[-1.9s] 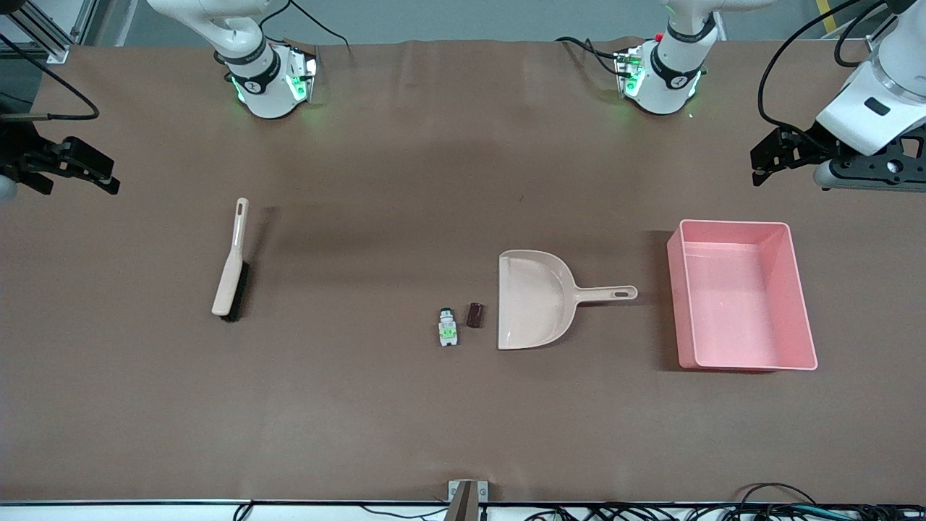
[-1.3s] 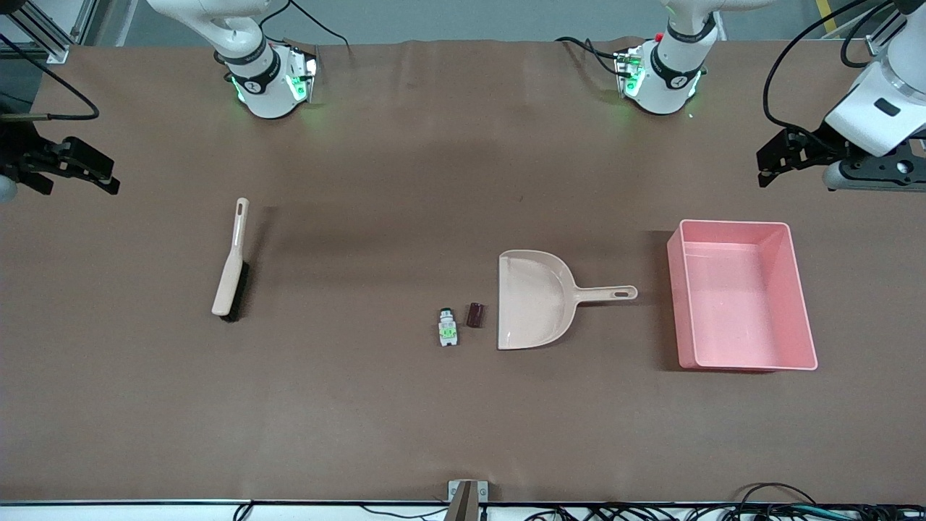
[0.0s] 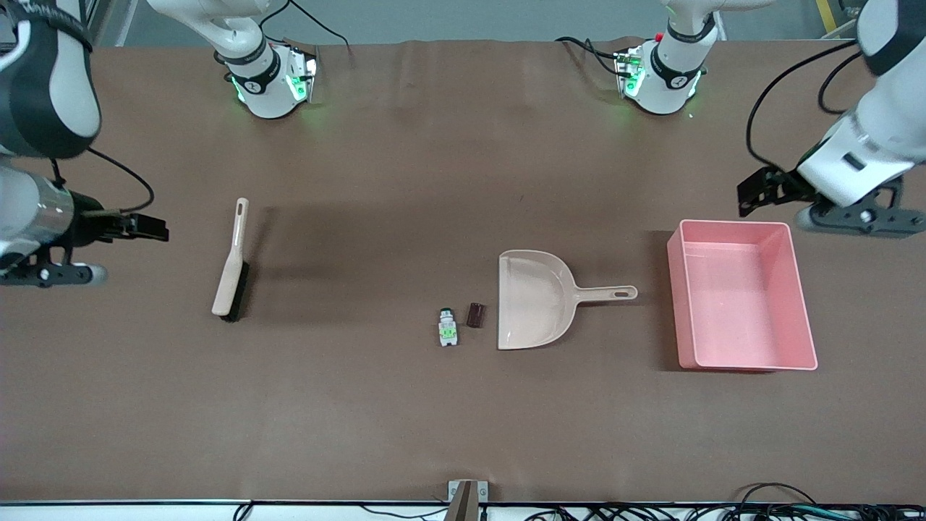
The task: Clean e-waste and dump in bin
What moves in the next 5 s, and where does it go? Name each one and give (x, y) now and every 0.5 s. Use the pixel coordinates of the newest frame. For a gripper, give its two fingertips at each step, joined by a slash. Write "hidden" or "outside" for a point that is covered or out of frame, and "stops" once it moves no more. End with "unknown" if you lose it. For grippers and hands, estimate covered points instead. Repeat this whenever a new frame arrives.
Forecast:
beige hand brush: (233, 269) (233, 269) (233, 269) (233, 269) (233, 269) (234, 269) (239, 268) (257, 269) (289, 268) (334, 275) (376, 289)
robot's left gripper: (742, 214)/(801, 219) (656, 250)/(703, 270) (604, 260)/(630, 293) (591, 280)/(599, 310) (584, 281)/(588, 305) (584, 286)/(587, 307) stops
robot's right gripper: (113, 236)/(165, 235) (152, 267)/(196, 267) (192, 269)/(231, 269) (205, 269)/(239, 269) (213, 271)/(242, 271) (222, 268)/(240, 269) (228, 269)/(244, 269) (248, 271)/(265, 272) (279, 270)/(297, 270) (323, 277)/(340, 277) (374, 294)/(391, 294)

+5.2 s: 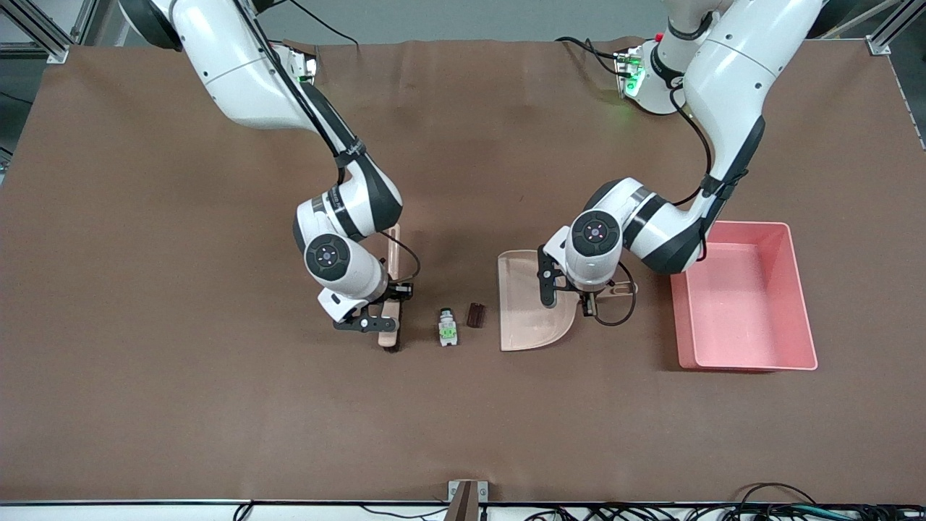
beige hand brush: (391, 295) (418, 302) (436, 300) (448, 295) (459, 289) (463, 287) (468, 283) (479, 278) (490, 272) (481, 280) (405, 304)
beige dustpan: (543, 298) (537, 298) (533, 298) (529, 298) (527, 298) stops
white and green electronic module: (449, 327) (449, 327) (454, 325) (463, 323) (474, 317) (477, 317) (480, 316) (489, 313) (502, 310) (505, 313) (501, 318)
dark cylindrical capacitor: (475, 314) (475, 314) (476, 315) (479, 315) (487, 316) (491, 316) (500, 317) (529, 318) (539, 317) stops
robot's left gripper: (584, 289)/(585, 303) (582, 289)/(583, 303) (572, 291)/(573, 304) stops
robot's right gripper: (385, 297)/(402, 297) (413, 305)/(430, 306) (429, 304)/(446, 305) (441, 296)/(458, 297) (452, 289)/(469, 289) (456, 287)/(473, 286) (460, 282)/(477, 282) (471, 277)/(487, 276) (483, 272)/(500, 272) (474, 280)/(491, 281) (407, 309)/(425, 310)

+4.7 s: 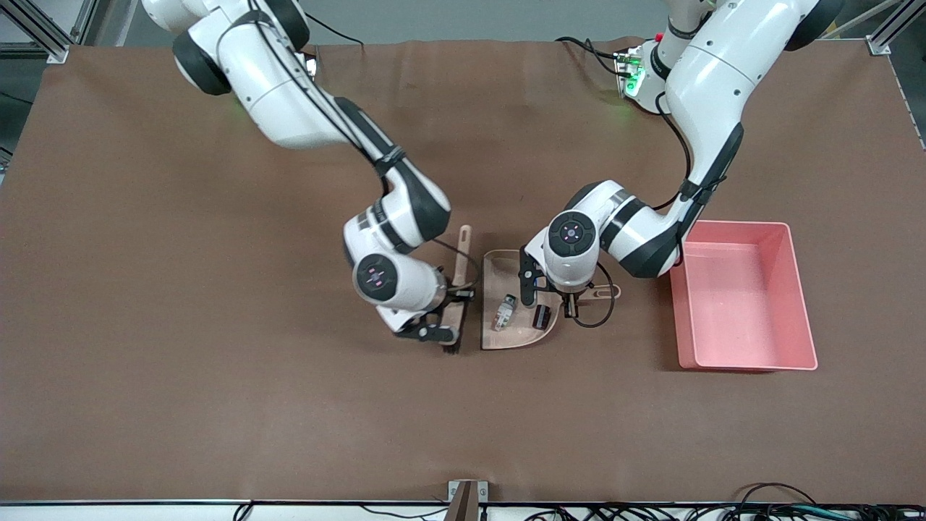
beige hand brush: (457, 294) (372, 310) (301, 295) (234, 270) (223, 264) (226, 266) stops
beige dustpan: (525, 298) (519, 306) (508, 308) (495, 308) (544, 316) (657, 316) (764, 304) (808, 289) (829, 288) (848, 290) (763, 304)
white and green electronic module: (505, 313) (498, 321) (487, 323) (476, 324) (533, 329) (655, 329) (766, 316) (809, 301) (768, 309) (712, 323) (712, 323)
dark cylindrical capacitor: (541, 317) (534, 325) (524, 328) (512, 330) (567, 333) (682, 331) (790, 317) (830, 301) (796, 305) (750, 313) (750, 311)
robot's left gripper: (568, 291)/(569, 304) (562, 300)/(563, 313) (548, 305)/(549, 318) (535, 302)/(537, 316) (596, 301)/(600, 317) (710, 295)/(716, 312) (827, 287)/(834, 303) (872, 268)/(879, 284) (896, 268)/(901, 284) (920, 272)/(925, 288) (909, 287)/(914, 304)
robot's right gripper: (450, 296)/(467, 296) (366, 314)/(384, 314) (276, 307)/(294, 307) (221, 267)/(237, 267) (215, 262)/(231, 262) (220, 265)/(236, 265) (217, 267)/(235, 267) (185, 275)/(222, 276) (121, 264)/(167, 263) (78, 222)/(132, 220) (57, 214)/(112, 219)

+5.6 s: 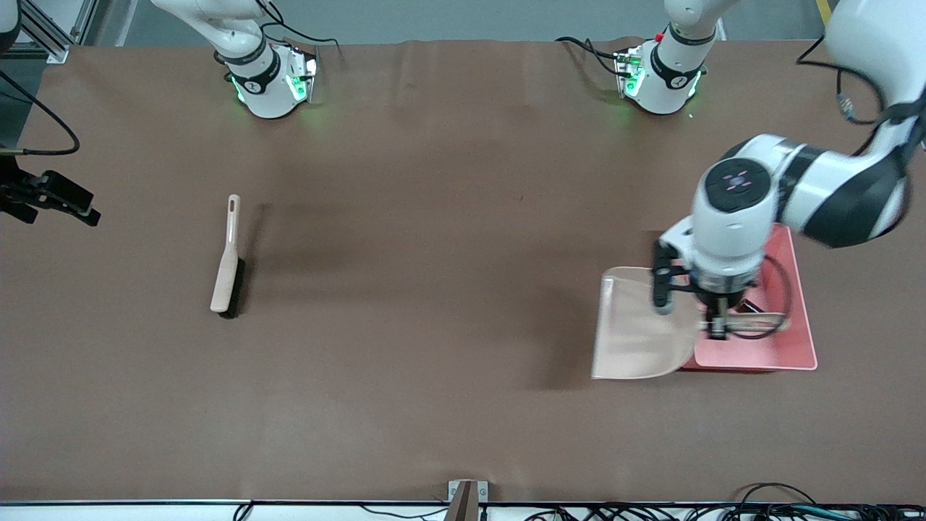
beige dustpan: (653, 323) (564, 311) (548, 304) (547, 301) stops
robot's left gripper: (717, 320)/(718, 336) (598, 306)/(597, 320) (590, 298)/(591, 312) (591, 295)/(592, 309) (591, 295)/(591, 308) (591, 294)/(591, 307) (595, 271)/(598, 304) (617, 270)/(637, 309) (632, 288)/(680, 308) (675, 286)/(733, 294) (733, 249)/(795, 246)

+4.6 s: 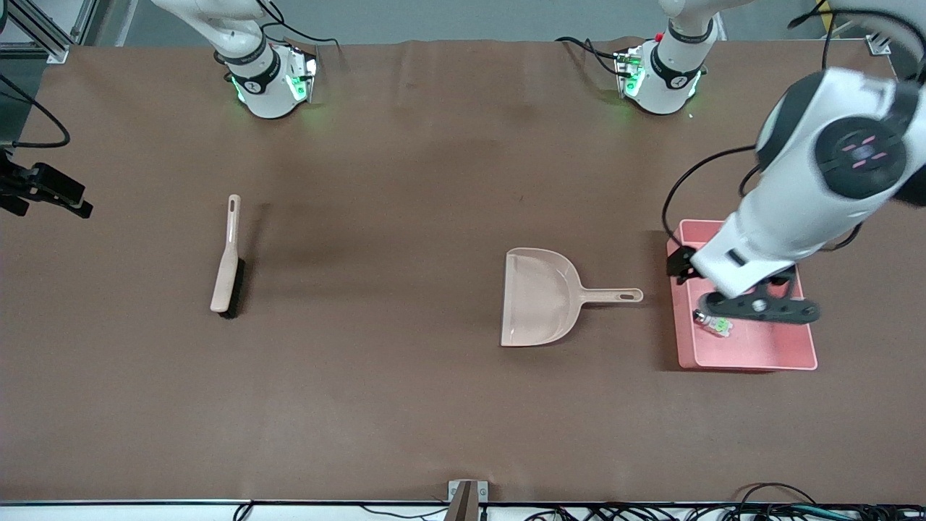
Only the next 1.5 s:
robot's left gripper: (681, 281)/(740, 286) (733, 245)/(795, 241) (747, 194)/(809, 192) (753, 176)/(813, 175)

